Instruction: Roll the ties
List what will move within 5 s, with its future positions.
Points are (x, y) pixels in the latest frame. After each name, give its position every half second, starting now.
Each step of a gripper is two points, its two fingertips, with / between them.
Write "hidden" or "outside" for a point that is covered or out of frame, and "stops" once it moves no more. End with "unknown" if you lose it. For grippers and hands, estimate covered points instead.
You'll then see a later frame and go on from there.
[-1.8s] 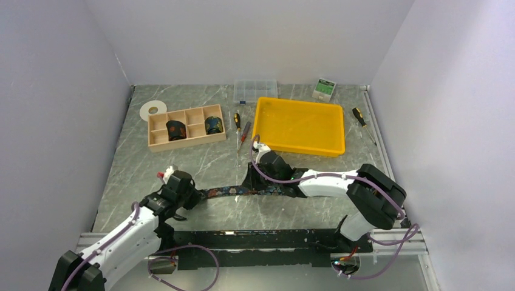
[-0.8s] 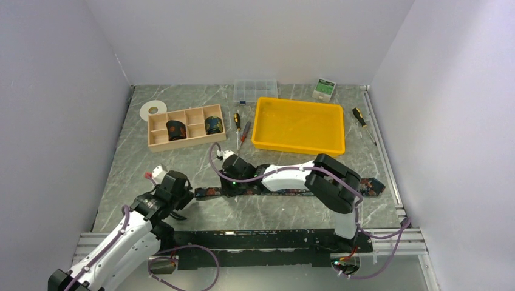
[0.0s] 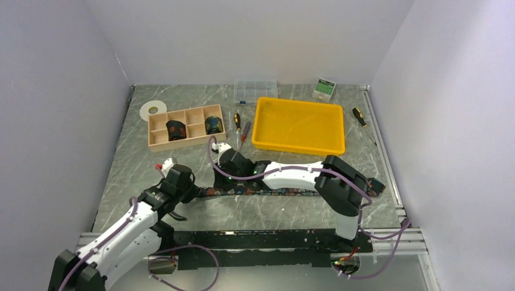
robot's left gripper: (200, 189)/(200, 189) (198, 193)/(198, 193) (190, 198)/(198, 191) (186, 199)/(196, 191) (192, 193)/(195, 191) (193, 194)/(197, 191) (196, 190)/(196, 190) (200, 185)/(200, 185) (203, 183)/(203, 183) (208, 182)/(208, 182) (219, 185)/(219, 185)
robot's right gripper: (214, 187)/(216, 186) (213, 189)/(214, 188) (216, 192)/(216, 191) (216, 192)/(216, 191) (215, 191)/(216, 191) (215, 191)/(216, 191) (215, 191)/(216, 191) (206, 191)/(207, 190) (214, 188)/(217, 188) (236, 182)/(239, 182) (253, 187)/(255, 186)

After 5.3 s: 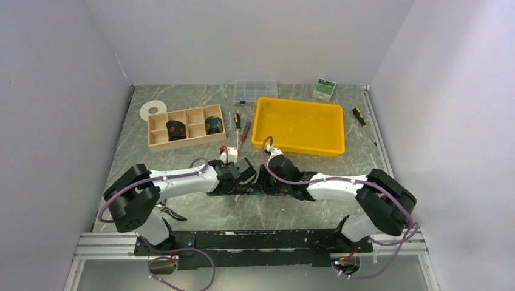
robot's left gripper: (224, 186)/(224, 186) (225, 186)/(233, 187) (220, 179)/(235, 178) (193, 179)/(207, 171) (199, 185)/(210, 177) (199, 187)/(210, 179) (203, 192)/(214, 184) (210, 192)/(218, 186) (217, 191)/(220, 189) (217, 193)/(217, 193) (209, 194)/(218, 189)
robot's right gripper: (254, 187)/(257, 187) (255, 187)/(257, 187) (246, 187)/(255, 186) (225, 184)/(234, 184) (221, 186)/(226, 186) (223, 189)/(224, 189) (226, 191)/(227, 191) (229, 191)/(230, 191) (230, 191)/(231, 191) (233, 189)/(237, 189) (230, 190)/(236, 189)

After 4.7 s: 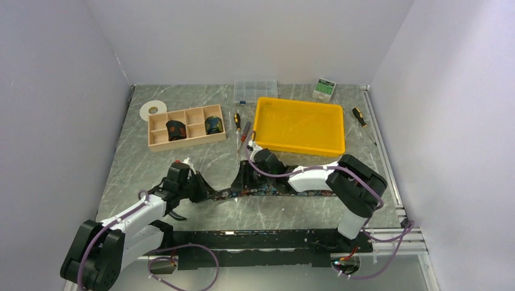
robot's left gripper: (215, 193)/(216, 193) (205, 197)/(215, 191) (207, 199)/(213, 195) (217, 208)/(217, 208) (217, 200)/(217, 200) (216, 198)/(216, 198) (216, 202)/(216, 202) (207, 188)/(209, 187) (198, 184)/(201, 182) (200, 186)/(203, 184) (203, 189)/(206, 187)
robot's right gripper: (232, 186)/(238, 185) (229, 192)/(235, 191) (230, 189)/(237, 187) (217, 172)/(221, 170) (219, 182)/(222, 180) (219, 189)/(222, 187) (225, 169)/(232, 167) (232, 187)/(244, 186) (225, 194)/(235, 194) (226, 193)/(231, 193) (226, 190)/(228, 190)

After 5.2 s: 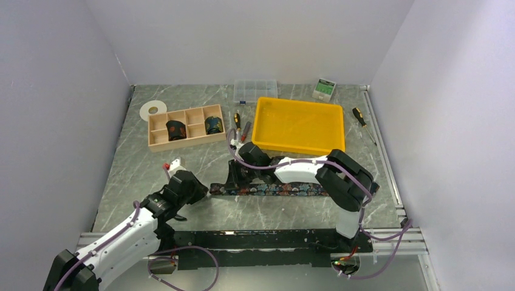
robot's left gripper: (204, 190)/(207, 188) (201, 191)/(209, 186) (208, 190)/(216, 185) (217, 190)/(219, 189) (214, 188)/(214, 188) (209, 190)/(209, 190) (207, 187)/(207, 187) (206, 181)/(206, 181) (215, 180)/(216, 180) (225, 182)/(230, 182) (227, 183)/(240, 183)
robot's right gripper: (225, 188)/(227, 187) (228, 190)/(229, 189) (228, 190)/(230, 189) (228, 190)/(229, 189) (229, 186)/(235, 184) (225, 189)/(226, 188) (219, 191)/(220, 191) (227, 187)/(229, 186) (251, 188)/(253, 188) (259, 187)/(261, 187) (259, 187)/(261, 186)

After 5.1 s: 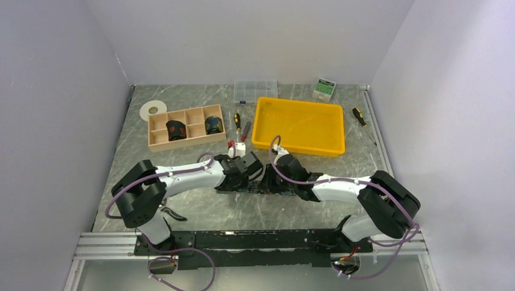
robot's left gripper: (227, 182)/(240, 183) (224, 180)/(238, 180) (197, 179)/(209, 172) (208, 178)/(218, 171) (216, 178)/(224, 173) (218, 184)/(227, 180) (224, 186)/(227, 185) (220, 181)/(220, 181) (212, 183)/(212, 183) (220, 184)/(220, 184) (228, 185)/(240, 188)
robot's right gripper: (258, 186)/(261, 186) (248, 183)/(255, 182) (227, 180)/(234, 179) (232, 184)/(237, 183) (234, 185)/(238, 184) (235, 185)/(238, 184) (235, 185)/(239, 185) (243, 182)/(250, 181) (261, 184)/(268, 183) (273, 185)/(280, 184) (277, 186)/(284, 186)

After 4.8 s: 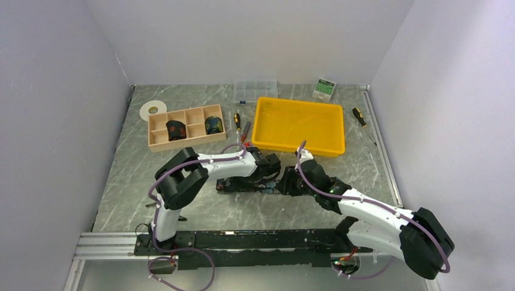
dark floral tie: (282, 187) (282, 187) (282, 187) (282, 187) (282, 187) (282, 187) (282, 187) (276, 186) (267, 185) stops
robot's left gripper: (227, 185)/(236, 187) (231, 182)/(246, 183) (203, 179)/(218, 174) (206, 179)/(217, 171) (210, 184)/(221, 177) (217, 183)/(226, 177) (221, 185)/(228, 180) (224, 183)/(224, 183) (208, 178)/(210, 177) (209, 182)/(211, 182) (218, 183)/(228, 184)
robot's right gripper: (276, 186)/(284, 186) (274, 188)/(284, 187) (248, 187)/(257, 186) (234, 183)/(241, 184) (232, 184)/(235, 185) (232, 185)/(235, 185) (232, 185)/(235, 185) (231, 184)/(237, 185) (258, 172)/(268, 172) (271, 177)/(281, 177) (274, 180)/(284, 180)

